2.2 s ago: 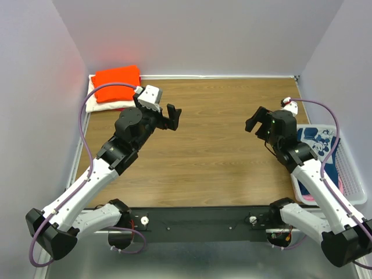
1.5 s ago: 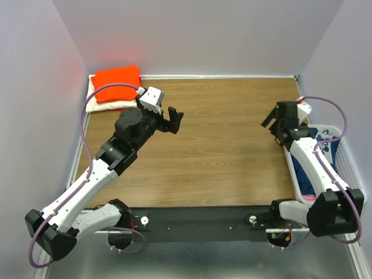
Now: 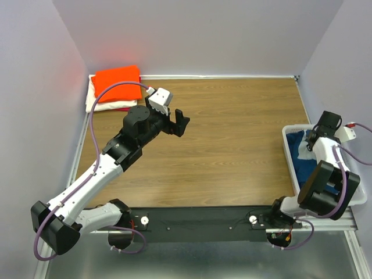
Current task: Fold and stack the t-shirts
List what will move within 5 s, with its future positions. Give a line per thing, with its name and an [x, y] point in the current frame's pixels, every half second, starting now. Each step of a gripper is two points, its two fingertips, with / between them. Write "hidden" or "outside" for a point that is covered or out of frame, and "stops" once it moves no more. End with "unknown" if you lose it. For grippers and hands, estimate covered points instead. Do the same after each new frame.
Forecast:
navy blue t-shirt with cartoon print: [314, 159] [312, 155] [306, 122] [260, 109] [228, 125] [239, 142] [239, 142] [235, 141] [216, 138] [202, 136] [197, 137]
robot's left gripper: [171, 109]/[189, 118] [172, 109]/[189, 118] [172, 109]/[189, 118] [166, 108]/[185, 115] [157, 113]/[176, 114] [171, 138]/[186, 137] [207, 159]/[219, 162] [219, 163]/[219, 163] [187, 120]/[187, 120] [159, 114]/[159, 114] [155, 114]/[155, 114]
robot's right gripper: [314, 144]/[314, 144] [322, 127]/[322, 127] [329, 84]/[329, 84] [279, 60]/[279, 60] [238, 107]/[238, 107] [252, 123]/[256, 125] [252, 128]/[258, 131] [253, 128]/[260, 131] [254, 129]/[263, 133] [236, 150]/[245, 153] [211, 158]/[220, 160]

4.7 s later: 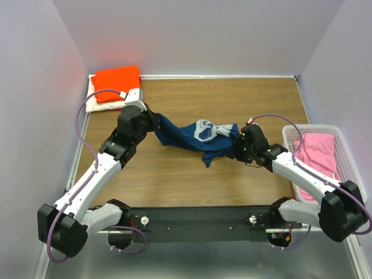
navy blue t-shirt with cartoon print: [199, 137] [197, 137] [195, 135] [196, 134] [184, 128] [188, 77] [189, 81] [201, 129] [202, 133] stops
robot's left gripper: [158, 115]/[158, 115] [155, 114]/[155, 114] [153, 114]/[153, 114] [142, 99]/[142, 99] [128, 77]/[128, 77] [125, 26]/[125, 26] [116, 59]/[116, 59] [132, 145]/[136, 140] [122, 140]/[126, 137] [125, 145]/[127, 143] [126, 156]/[129, 153]
robot's right gripper: [227, 154]/[237, 157] [208, 154]/[217, 156] [213, 152]/[213, 152] [234, 129]/[234, 129] [249, 108]/[249, 108] [254, 41]/[254, 41] [259, 71]/[259, 71] [241, 155]/[253, 161] [242, 148]/[253, 155] [241, 141]/[252, 147] [241, 143]/[251, 149]

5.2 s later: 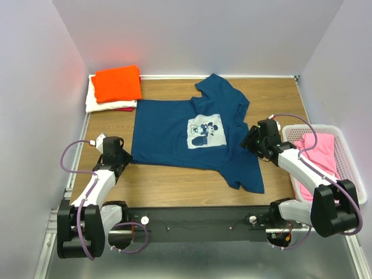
navy blue t-shirt with cartoon print: [202, 133] [202, 133] [202, 133] [202, 133] [202, 133] [202, 133] [203, 133] [203, 131] [204, 124] [210, 126] [196, 111]
robot's left gripper: [127, 158]/[129, 155] [128, 158]/[131, 155] [131, 157]/[132, 156] [132, 156]/[132, 156] [131, 148]/[131, 148] [134, 149]/[134, 149] [134, 149]/[134, 149] [132, 139]/[132, 139] [130, 138]/[130, 138] [108, 97]/[108, 97] [118, 45]/[118, 45]
robot's right gripper: [241, 144]/[251, 150] [241, 145]/[251, 151] [241, 148]/[252, 153] [242, 147]/[252, 153] [248, 146]/[258, 153] [252, 143]/[260, 148] [250, 146]/[257, 151] [258, 140]/[258, 140] [273, 129]/[273, 129] [298, 102]/[298, 102] [273, 56]/[273, 56]

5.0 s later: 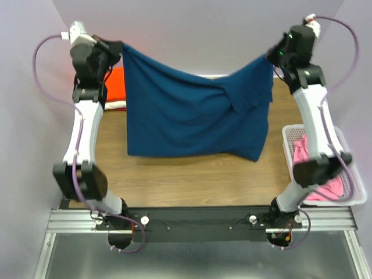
navy blue t-shirt with cartoon print: [195, 110] [199, 65] [202, 99] [198, 113] [199, 110] [199, 107] [199, 107] [199, 107] [200, 108] [200, 112] [201, 117]
robot's left gripper: [120, 40]/[120, 40] outside [132, 104]/[132, 104] [132, 127]/[132, 127] [131, 113]/[131, 113] [136, 111]/[136, 111] [138, 115]/[138, 115] [139, 118]/[139, 118] [139, 121]/[139, 121] [138, 127]/[138, 127] [129, 135]/[129, 135]
robot's right gripper: [270, 49]/[270, 49] [281, 14]/[281, 14] [253, 120]/[253, 120] [254, 141]/[254, 141] [254, 118]/[254, 118] [247, 115]/[254, 120] [252, 130]/[262, 137] [243, 140]/[251, 144] [246, 145]/[246, 145] [252, 145]/[252, 145] [258, 158]/[258, 158]

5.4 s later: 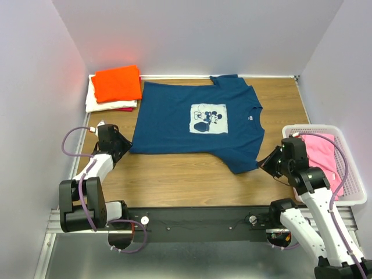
navy blue t-shirt with cartoon print: [202, 121] [202, 121] [202, 120] [202, 120] [205, 124] [205, 124] [204, 120] [204, 118] [204, 116] [204, 114] [204, 113]
robot's left gripper: [127, 147]/[131, 143] [127, 152]/[130, 148] [131, 151]/[131, 150] [131, 149]/[131, 149] [130, 148]/[130, 148] [137, 132]/[137, 132] [138, 121]/[138, 121] [138, 118]/[138, 118] [138, 116]/[138, 116] [138, 116]/[138, 116] [137, 112]/[137, 112]
robot's right gripper: [258, 164]/[258, 164] [259, 155]/[259, 155] [259, 152]/[259, 152] [264, 156]/[264, 156] [268, 166]/[268, 166] [258, 146]/[258, 146] [253, 124]/[253, 124] [257, 117]/[257, 117] [261, 112]/[261, 112] [259, 106]/[259, 106] [257, 100]/[257, 100]

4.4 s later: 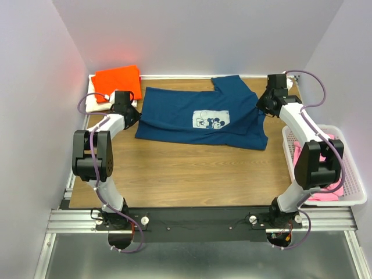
robot's left gripper: [138, 117]/[138, 117] [137, 112]/[137, 112] [138, 112]/[138, 112] [136, 110]/[136, 110] [136, 112]/[136, 112] [136, 112]/[139, 109] [133, 129]/[138, 124] [141, 135]/[145, 131] [136, 133]/[138, 130] [135, 132]/[135, 132] [135, 132]/[135, 132]
robot's right gripper: [259, 107]/[259, 107] [258, 101]/[258, 101] [257, 101]/[257, 101] [258, 100]/[258, 100] [256, 100]/[256, 100] [252, 97]/[252, 97] [247, 96]/[254, 100] [256, 121]/[264, 127] [256, 131]/[264, 137] [254, 137]/[263, 143] [256, 136]/[262, 140]

